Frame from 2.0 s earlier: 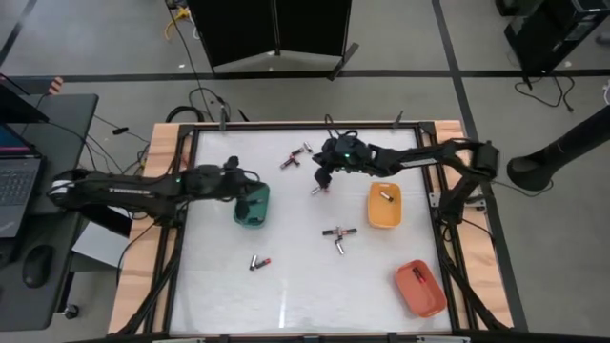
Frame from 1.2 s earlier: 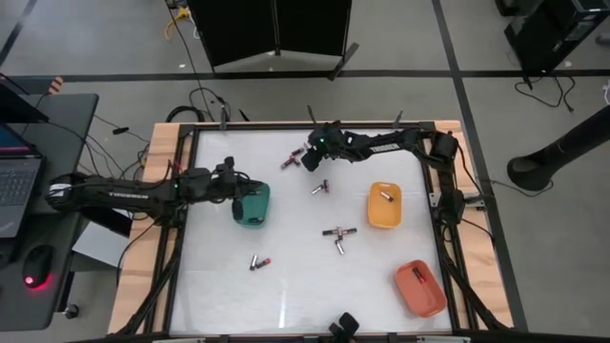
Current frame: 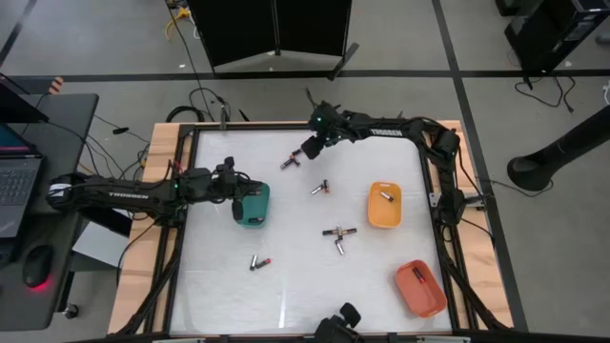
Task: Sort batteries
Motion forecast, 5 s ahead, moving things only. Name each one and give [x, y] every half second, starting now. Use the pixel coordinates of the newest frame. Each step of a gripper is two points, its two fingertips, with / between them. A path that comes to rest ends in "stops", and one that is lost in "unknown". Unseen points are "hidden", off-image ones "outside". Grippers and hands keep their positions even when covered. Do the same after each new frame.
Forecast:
robot's right gripper: [309, 145]/[315, 141] [307, 131]/[312, 126] [311, 149]/[316, 143] [311, 150]/[316, 145] [308, 146]/[314, 141] [310, 145]/[316, 141] [321, 147]/[326, 142] [315, 147]/[322, 142] [318, 148]/[324, 144] [321, 146]/[323, 144] [325, 148]/[327, 146]

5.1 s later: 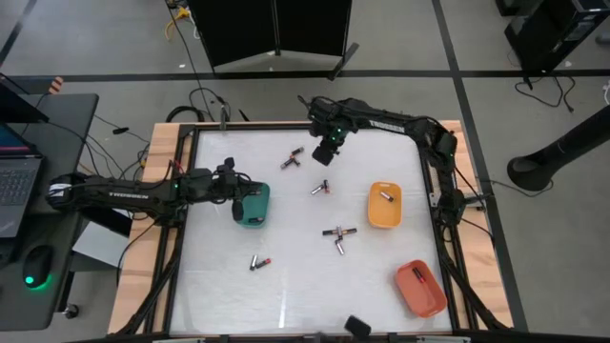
silver and black battery: [335, 151] [366, 174] hidden hidden hidden [387, 201] stops
robot's right gripper: [326, 151]/[328, 149] [356, 173]/[357, 170] [378, 192]/[380, 190] [378, 201]/[380, 199] [378, 202]/[381, 199] [375, 203]/[381, 196] [369, 194]/[377, 183] [324, 181]/[330, 170] [301, 170]/[308, 161] [295, 167]/[302, 158] [297, 165]/[304, 156]

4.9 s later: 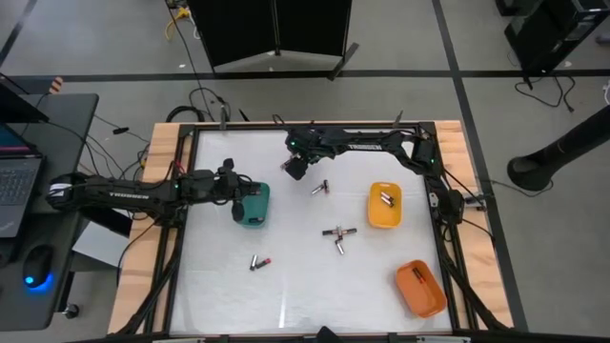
robot's left gripper: [261, 186]/[261, 186] [261, 186]/[261, 186] [261, 185]/[261, 186] [261, 185]/[261, 185] [266, 181]/[266, 181] [279, 174]/[279, 174] [291, 168]/[291, 168] [294, 165]/[293, 168] [298, 158]/[294, 164] [297, 161]/[294, 166] [295, 162]/[294, 164]
robot's right gripper: [297, 164]/[305, 155] [295, 164]/[303, 156] [294, 159]/[301, 151] [295, 160]/[301, 152] [317, 155]/[317, 155] [326, 171]/[326, 171] [339, 179]/[339, 178] stops

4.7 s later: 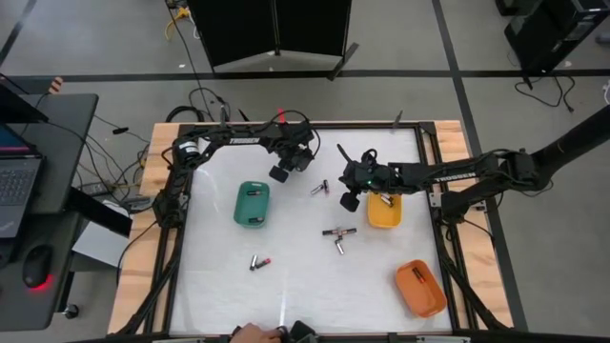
red and black battery: hidden hidden hidden hidden hidden [305, 164] [301, 170] [303, 175] [306, 175] [308, 176] [314, 179]
robot's left gripper: [296, 162]/[294, 166] [296, 163]/[294, 165] [299, 162]/[298, 164] [312, 155]/[311, 157] [323, 151]/[322, 153] [311, 152]/[310, 155] [302, 166]/[301, 168] [303, 172]/[303, 175] [306, 172]/[306, 175] stops
robot's right gripper: [339, 180]/[339, 180] [339, 180]/[339, 180] [339, 180]/[339, 180] [339, 178]/[339, 178] [337, 180]/[337, 180] [331, 178]/[331, 177] [307, 179]/[308, 178] [304, 183]/[307, 173] [302, 184]/[304, 174] stops

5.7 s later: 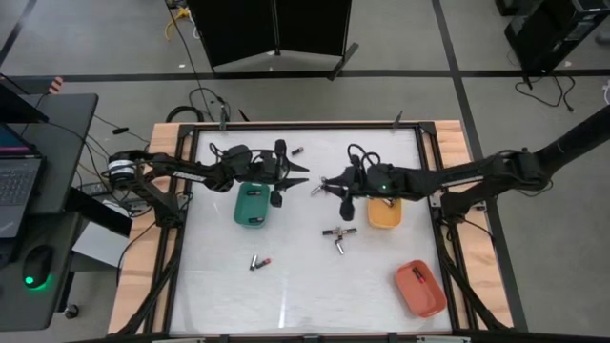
red and black battery: [323, 184] [356, 218] hidden hidden hidden hidden hidden hidden [416, 279] stops
robot's right gripper: [322, 187]/[323, 183] [358, 225]/[359, 221] [392, 271]/[394, 268] [410, 291]/[413, 289] [411, 291]/[415, 290] [413, 287]/[417, 286] [415, 291]/[423, 286] [424, 287]/[432, 280] [371, 254]/[374, 251] [342, 247]/[347, 241] [338, 256]/[344, 249]

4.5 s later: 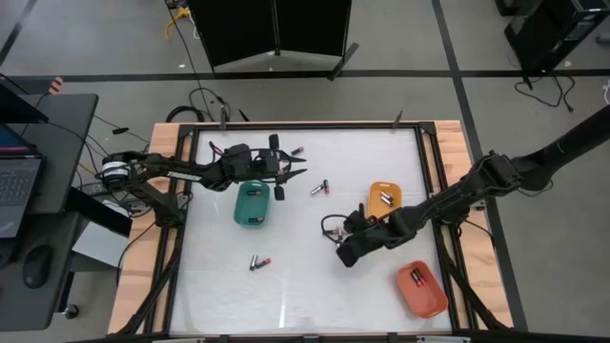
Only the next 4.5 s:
robot's left gripper: [306, 160]/[307, 168] [306, 161]/[307, 169] [306, 161]/[307, 169] [306, 163]/[307, 172] [292, 180]/[292, 188] [284, 178]/[285, 185] [282, 179]/[283, 187] [279, 178]/[280, 182] [282, 168]/[284, 177] [285, 163]/[289, 172]
robot's right gripper: [342, 247]/[347, 241] [338, 256]/[344, 249] [343, 250]/[345, 247] [344, 250]/[346, 247] [389, 208]/[392, 206] [386, 210]/[389, 208] [383, 206]/[386, 204] [380, 206]/[385, 201] [371, 204]/[377, 197] [370, 205]/[376, 197]

